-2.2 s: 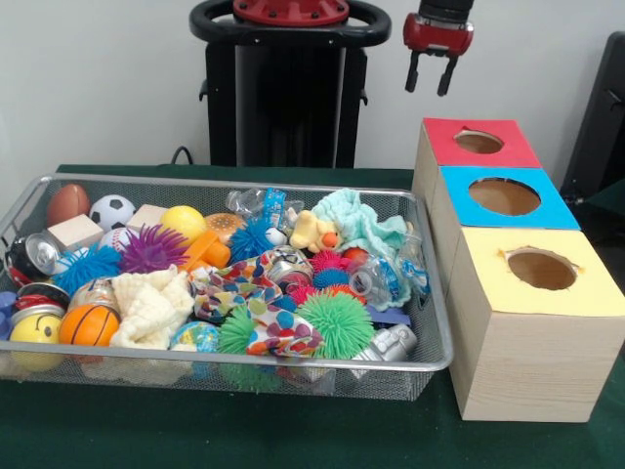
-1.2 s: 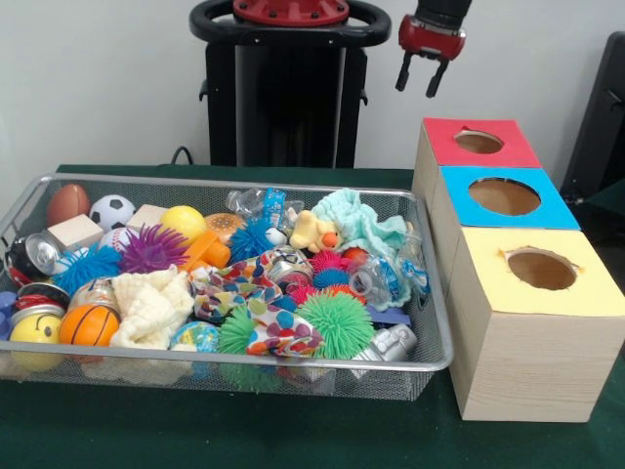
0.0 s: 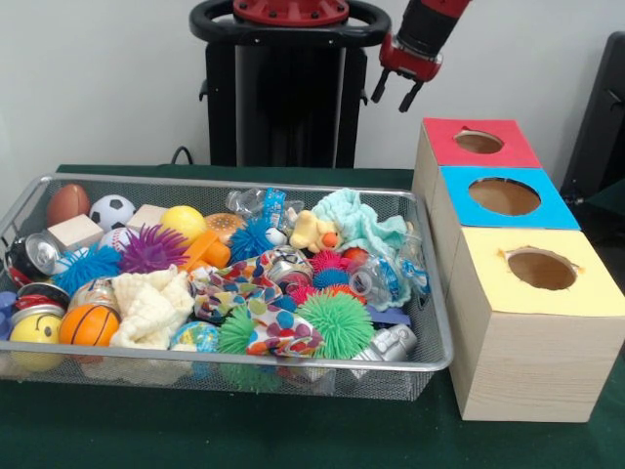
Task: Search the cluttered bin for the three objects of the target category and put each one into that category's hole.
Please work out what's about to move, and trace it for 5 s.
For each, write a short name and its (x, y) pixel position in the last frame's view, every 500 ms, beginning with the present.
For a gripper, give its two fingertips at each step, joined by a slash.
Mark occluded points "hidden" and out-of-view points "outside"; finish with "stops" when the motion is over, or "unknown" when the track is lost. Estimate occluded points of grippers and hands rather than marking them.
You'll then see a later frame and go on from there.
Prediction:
gripper: (395, 110)/(375, 103) (400, 112)/(380, 105) (400, 113)/(380, 106) (407, 126)/(388, 119) (427, 145)/(407, 139) (437, 150)/(416, 144) (441, 149)/(420, 143) (450, 157)/(429, 151) (466, 168)/(444, 163) stops

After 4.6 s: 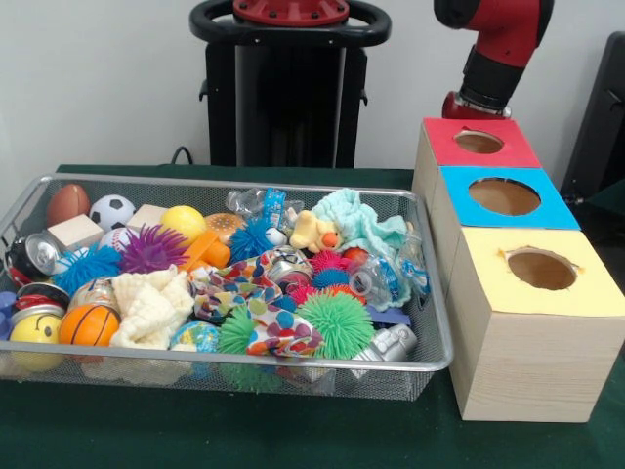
gripper: (463, 169)/(442, 164) (467, 169)/(445, 165) (477, 165)/(453, 162) (476, 164)/(453, 161) (460, 164)/(455, 164) (456, 165)/(456, 165) (457, 164)/(457, 164) (475, 145)/(475, 145) (487, 105)/(487, 105) (481, 85)/(481, 85) (458, 93)/(458, 93)

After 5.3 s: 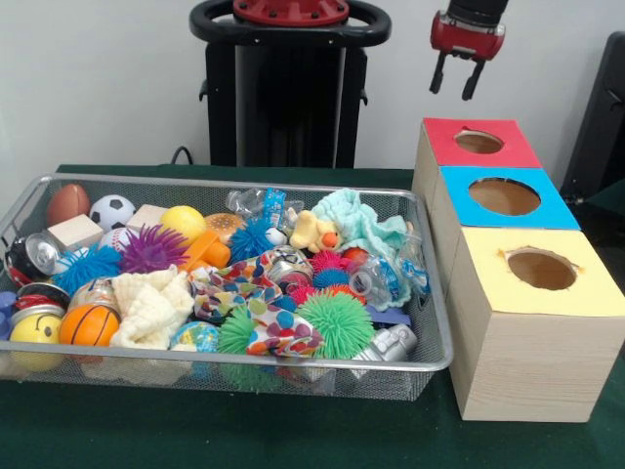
gripper: (452, 98)/(437, 95) (446, 99)/(422, 93) (434, 107)/(411, 100) (436, 120)/(413, 113) (445, 134)/(422, 126) (437, 153)/(413, 145) (423, 168)/(399, 159) (418, 168)/(394, 159) stops

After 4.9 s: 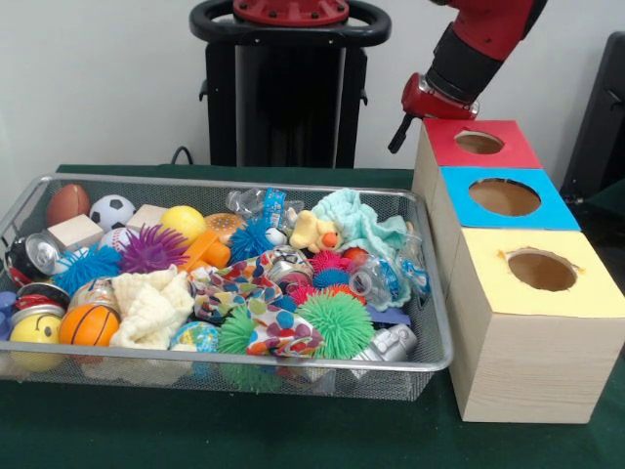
gripper: (416, 162)/(393, 153) (421, 168)/(398, 161) (434, 173)/(410, 166) (451, 176)/(428, 171) (452, 175)/(429, 170) (452, 174)/(429, 168) (451, 173)/(433, 168) (444, 170)/(444, 170) (445, 170)/(445, 170) (450, 165)/(450, 165) (473, 150)/(473, 150)

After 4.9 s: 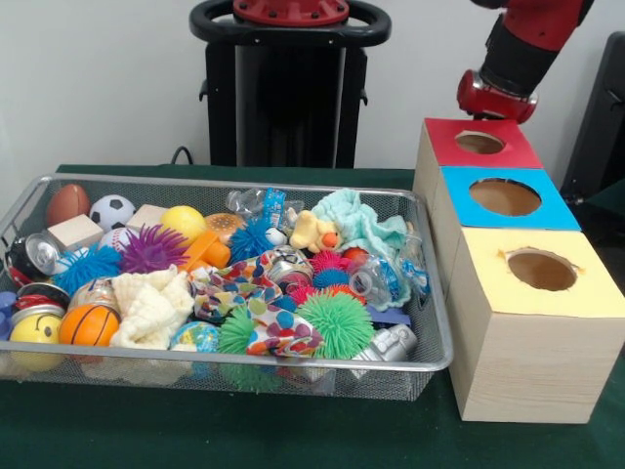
gripper: (467, 152)/(467, 152) (492, 118)/(492, 118) (494, 97)/(494, 97) (478, 106)/(478, 106) (415, 133)/(415, 133) (415, 133)/(415, 133) (414, 133)/(414, 133) (368, 96)/(368, 96) (356, 85)/(356, 85) (345, 92)/(345, 92) (332, 91)/(331, 91)

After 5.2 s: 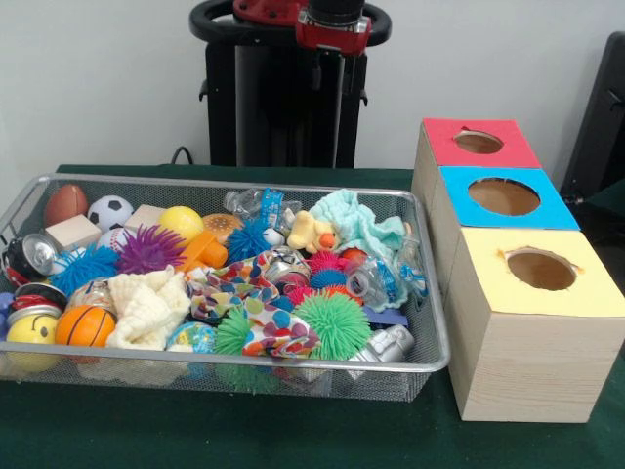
gripper: (336, 93)/(318, 90) (328, 95)/(302, 90) (323, 106)/(298, 101) (325, 130)/(300, 125) (326, 159)/(301, 155) (324, 165)/(299, 161) (320, 165)/(295, 161) (324, 171)/(299, 167) (344, 175)/(320, 173) (347, 174)/(323, 172) (322, 178)/(297, 175)

